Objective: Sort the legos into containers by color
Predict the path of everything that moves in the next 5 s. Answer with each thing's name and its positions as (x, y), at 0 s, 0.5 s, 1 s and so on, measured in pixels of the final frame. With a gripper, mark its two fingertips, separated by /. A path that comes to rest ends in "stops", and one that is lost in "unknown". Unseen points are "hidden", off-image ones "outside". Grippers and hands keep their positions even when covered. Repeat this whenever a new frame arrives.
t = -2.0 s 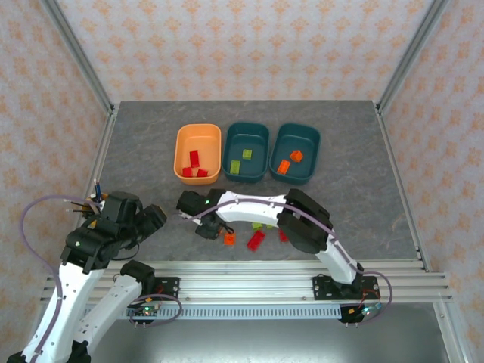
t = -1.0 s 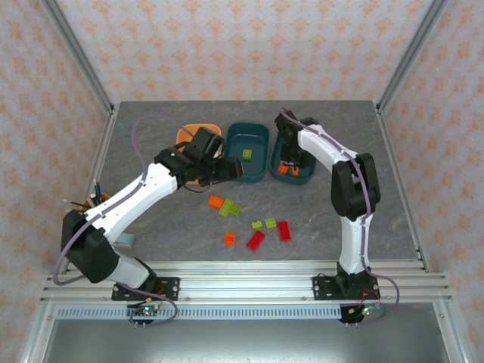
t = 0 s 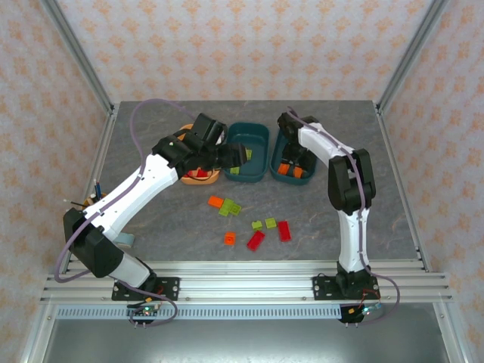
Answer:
green square lego: (235, 209) (235, 209) (235, 209) (235, 209) (235, 209) hidden hidden (244, 169) stops
robot's left gripper: (221, 161)/(242, 157) (205, 178)/(225, 175) (211, 206)/(231, 206) (226, 214)/(241, 201) (234, 215)/(243, 204) (234, 211)/(240, 205) (246, 155)/(254, 152) (240, 170)/(248, 169) (237, 159)/(253, 157) (201, 129)/(223, 123) (153, 202)/(177, 195)
robot's right gripper: (291, 165)/(304, 169) (274, 148)/(290, 150) (273, 206)/(288, 205) (276, 203)/(292, 202) (278, 205)/(294, 204) (279, 205)/(295, 204) (288, 175)/(306, 179) (285, 164)/(302, 173) (286, 169)/(303, 177) (279, 175)/(298, 179) (222, 201)/(240, 197)

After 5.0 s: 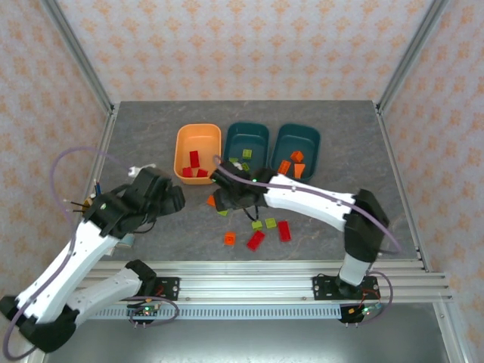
orange rectangular lego: (215, 201) (215, 201) hidden (216, 200) (225, 199) hidden (288, 145) stops
robot's left gripper: (154, 201)/(178, 195) (135, 215)/(159, 204) (134, 216)/(158, 205) (138, 216)/(162, 205) (153, 209)/(176, 200) (203, 179)/(227, 174) (222, 167)/(245, 163) (222, 178)/(245, 176) (240, 220)/(260, 229) (243, 239)/(260, 249) (251, 240)/(258, 245)
robot's right gripper: (222, 201)/(241, 196) (202, 208)/(215, 196) (211, 206)/(221, 196) (209, 201)/(219, 195) (221, 197)/(227, 194) (284, 144)/(291, 145) (286, 142)/(292, 145) (284, 139)/(296, 143) (289, 171)/(306, 177) (305, 211)/(321, 221) (305, 212)/(321, 221)

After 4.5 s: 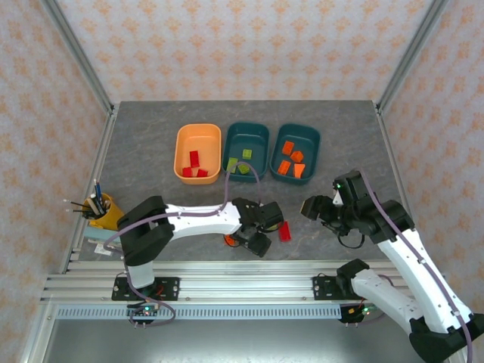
robot's left gripper: (243, 239)/(260, 249) (251, 240)/(258, 245) (231, 189)/(240, 190) (201, 159)/(210, 158) (203, 164)/(213, 163) (195, 156)/(214, 153) (166, 181)/(188, 173) (155, 190)/(176, 180) (149, 194)/(170, 184) (149, 196)/(170, 186) (159, 198)/(179, 189)
robot's right gripper: (305, 211)/(321, 221) (305, 212)/(321, 221) (290, 189)/(305, 198) (242, 154)/(257, 162) (241, 156)/(256, 163) (237, 191)/(255, 189) (222, 211)/(240, 201) (222, 202)/(238, 203) (222, 206)/(235, 213) (227, 211)/(234, 215) (234, 208)/(240, 211)

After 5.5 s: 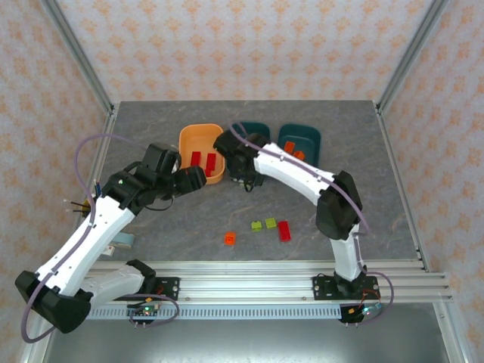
robot's left gripper: (180, 185)/(201, 178) (197, 163)/(217, 155) (198, 162)/(218, 154) (196, 171)/(216, 163) (205, 208)/(227, 206) (217, 221)/(239, 221) (244, 223)/(266, 224) (249, 225)/(262, 225) (247, 219)/(255, 219) (237, 146)/(246, 144) (237, 142)/(245, 141)
robot's right gripper: (245, 179)/(251, 180) (261, 158)/(266, 158) (255, 156)/(267, 158) (251, 137)/(267, 139) (269, 181)/(287, 181) (276, 210)/(293, 211) (291, 218)/(308, 221) (293, 219)/(310, 223) (293, 219)/(310, 222) (280, 180)/(296, 186) (273, 166)/(287, 173)

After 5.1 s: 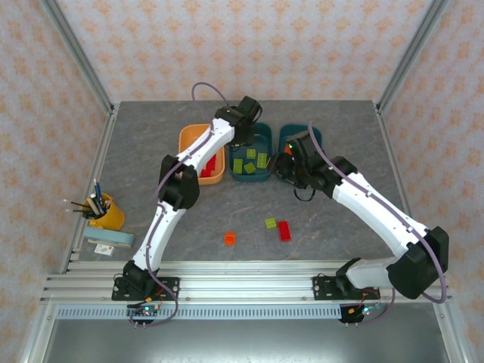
orange square lego: (229, 238) (229, 238) (229, 238) (229, 238) (233, 232) (246, 209) (268, 179) (300, 146) (306, 146) stops
robot's left gripper: (236, 143)/(244, 142) (232, 145)/(247, 143) (202, 138)/(225, 132) (161, 219)/(183, 213) (157, 238)/(179, 232) (162, 237)/(183, 230) (198, 197)/(218, 189) (235, 161)/(254, 153) (250, 164)/(270, 158) (254, 182)/(274, 176) (270, 232)/(292, 229)
robot's right gripper: (272, 166)/(287, 173) (270, 172)/(285, 179) (242, 197)/(263, 200) (221, 228)/(242, 230) (223, 236)/(238, 239) (228, 231)/(236, 232) (274, 167)/(282, 170) (300, 140)/(306, 142) (300, 142)/(311, 145) (306, 134)/(319, 139) (317, 182)/(335, 189)

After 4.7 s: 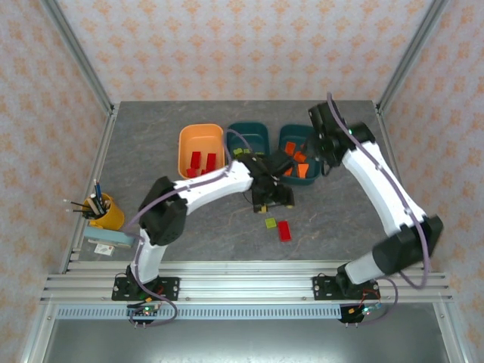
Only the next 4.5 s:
long red lego: (284, 231) (284, 231) (285, 230) (278, 211) (256, 185) (225, 158) (207, 143) stops
robot's left gripper: (267, 210)/(288, 206) (274, 234)/(295, 232) (281, 236)/(291, 235) (280, 225)/(289, 225) (232, 169)/(241, 167) (200, 146)/(207, 144) (203, 148)/(210, 146) (197, 154)/(213, 148) (195, 178)/(213, 171) (186, 227)/(202, 218)
robot's right gripper: (310, 150)/(327, 156) (325, 197)/(342, 204) (324, 206)/(340, 214) (325, 206)/(341, 214) (296, 189)/(307, 196) (261, 161)/(275, 165) (253, 153)/(268, 157) (266, 180)/(283, 182) (268, 216)/(285, 214) (264, 225)/(280, 222)

